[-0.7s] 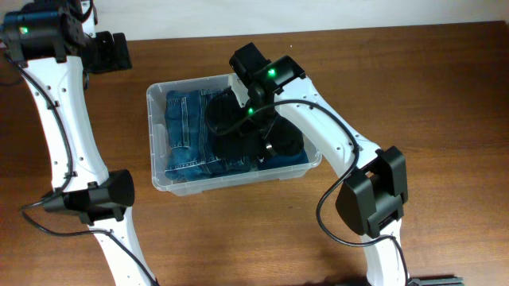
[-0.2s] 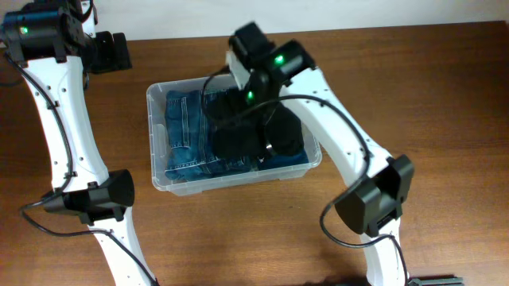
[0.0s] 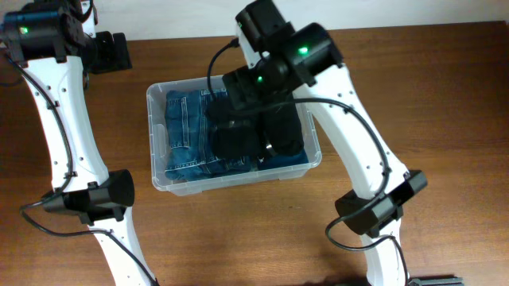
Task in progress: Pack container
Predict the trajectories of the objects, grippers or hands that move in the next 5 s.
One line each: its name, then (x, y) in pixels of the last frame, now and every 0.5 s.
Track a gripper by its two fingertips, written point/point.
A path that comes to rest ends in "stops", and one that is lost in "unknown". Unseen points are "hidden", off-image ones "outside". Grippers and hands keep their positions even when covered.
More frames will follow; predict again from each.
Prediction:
left gripper: (76, 67)/(122, 60) (76, 67)/(122, 60) (76, 67)/(122, 60) (76, 67)/(122, 60) (76, 67)/(122, 60) (76, 67)/(122, 60) (76, 67)/(122, 60) (76, 67)/(122, 60) (75, 65)/(122, 59) (67, 56)/(119, 47) (55, 51)/(116, 38)
right gripper: (233, 86)/(258, 122) (252, 83)/(282, 115) (318, 40)/(377, 54) (370, 58)/(439, 35) (362, 112)/(423, 92) (347, 167)/(397, 155) (347, 169)/(395, 160) (351, 170)/(398, 164) stops

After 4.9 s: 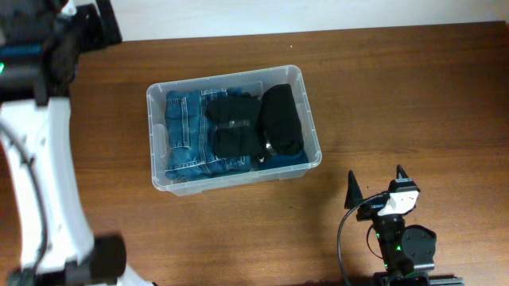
left gripper: (49, 38)/(111, 24) (71, 88)/(128, 77) (93, 138)/(146, 131) (111, 173)/(159, 168) (117, 182)/(164, 178) stops

